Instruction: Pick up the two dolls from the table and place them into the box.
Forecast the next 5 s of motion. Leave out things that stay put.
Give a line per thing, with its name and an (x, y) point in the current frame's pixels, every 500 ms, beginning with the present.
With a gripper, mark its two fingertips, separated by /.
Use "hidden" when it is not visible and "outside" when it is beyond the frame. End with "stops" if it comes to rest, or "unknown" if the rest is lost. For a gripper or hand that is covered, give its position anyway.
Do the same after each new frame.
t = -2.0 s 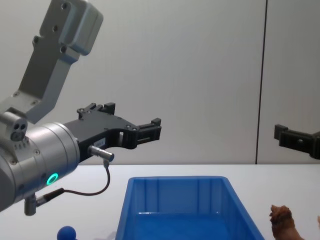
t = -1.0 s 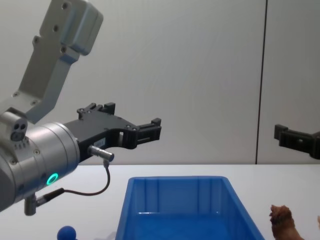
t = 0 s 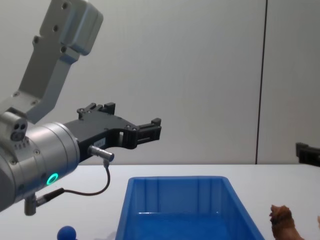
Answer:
pink toy pig: (319, 223) (319, 223) (319, 223) (319, 223) (318, 215) (315, 191) (287, 160) (231, 193) (192, 215) (153, 238) (153, 238)
right gripper: (300, 149)/(319, 137) (314, 166)/(319, 154) outside outside outside (319, 204)/(319, 197) (280, 170)/(298, 164) (227, 170)/(251, 162) (236, 168)/(272, 158) (246, 166)/(294, 154) (289, 185)/(319, 173)

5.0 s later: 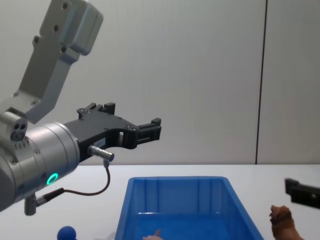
brown toy dog: (286, 228) (286, 228) (286, 228) (284, 220) (282, 212) (254, 181) (212, 200) (195, 229) stops
left gripper: (111, 108)/(158, 125) (111, 108)/(158, 125) (111, 108)/(158, 125) (111, 108)/(158, 125) (111, 108)/(158, 125) (111, 108)/(158, 125) (111, 108)/(158, 125) (111, 108)/(158, 125) (111, 108)/(158, 125) (111, 109)/(157, 126) (93, 130)/(141, 144)
right gripper: (289, 185)/(319, 173) (300, 227)/(319, 215) outside outside (280, 229)/(298, 223) (251, 191)/(270, 185) (209, 170)/(234, 163) (206, 170)/(246, 160) (250, 161)/(297, 153) (290, 158)/(317, 152) (303, 158)/(319, 152)

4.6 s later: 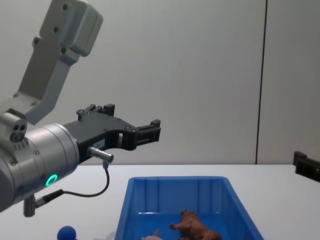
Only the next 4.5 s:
blue rounded toy: (67, 235) (67, 235) (67, 235) (67, 235) (67, 235) (67, 235) (70, 224) (85, 195) (118, 168) (153, 155)
left gripper: (110, 109)/(157, 126) (89, 135)/(136, 149) (68, 160)/(116, 171) (51, 188)/(99, 196) (44, 216)/(88, 223) (54, 229)/(82, 233) (61, 219)/(80, 221) (76, 186)/(93, 188) (109, 155)/(126, 158) (143, 136)/(162, 142)
right gripper: (298, 158)/(319, 152) (304, 158)/(319, 152) (311, 158)/(319, 152) (314, 157)/(319, 152) stops

